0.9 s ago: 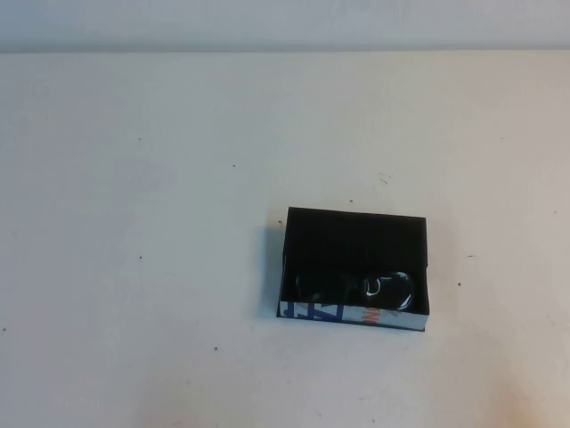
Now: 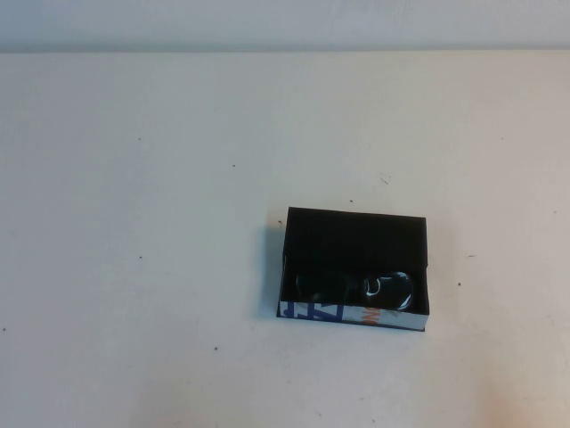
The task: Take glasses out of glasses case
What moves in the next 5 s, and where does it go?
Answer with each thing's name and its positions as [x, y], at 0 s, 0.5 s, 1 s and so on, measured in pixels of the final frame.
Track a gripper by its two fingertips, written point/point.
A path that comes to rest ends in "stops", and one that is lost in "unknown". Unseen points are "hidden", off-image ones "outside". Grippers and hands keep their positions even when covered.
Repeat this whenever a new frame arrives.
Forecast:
robot's right gripper: outside outside outside [520, 227]/[520, 227] [430, 262]/[430, 262] [384, 272]/[384, 272] [360, 275]/[366, 253] [354, 284]/[360, 263] [356, 269]/[362, 244] [351, 269]/[359, 241] [352, 249]/[353, 248]

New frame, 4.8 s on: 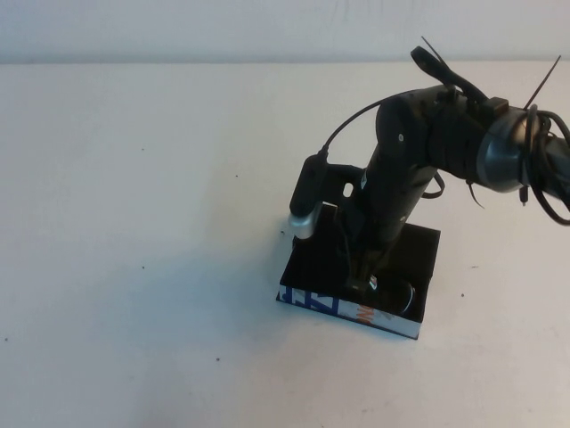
black-framed glasses: [358, 288] [358, 288] [358, 288] [358, 287] [358, 287] [382, 250] [442, 152] [527, 280] [523, 333] [515, 337] [509, 335]
black glasses case with printed side: [359, 270] [359, 270] [359, 270] [360, 269] [361, 269] [360, 267] [359, 259] stops
robot's right gripper: [354, 255]/[357, 243] [351, 242]/[352, 240] [349, 272]/[358, 246] [352, 276]/[361, 255] [344, 273]/[355, 253] [350, 265]/[353, 261] [450, 132]/[456, 130] [564, 279]/outside [538, 317]/[545, 318] [532, 252]/[559, 255] outside

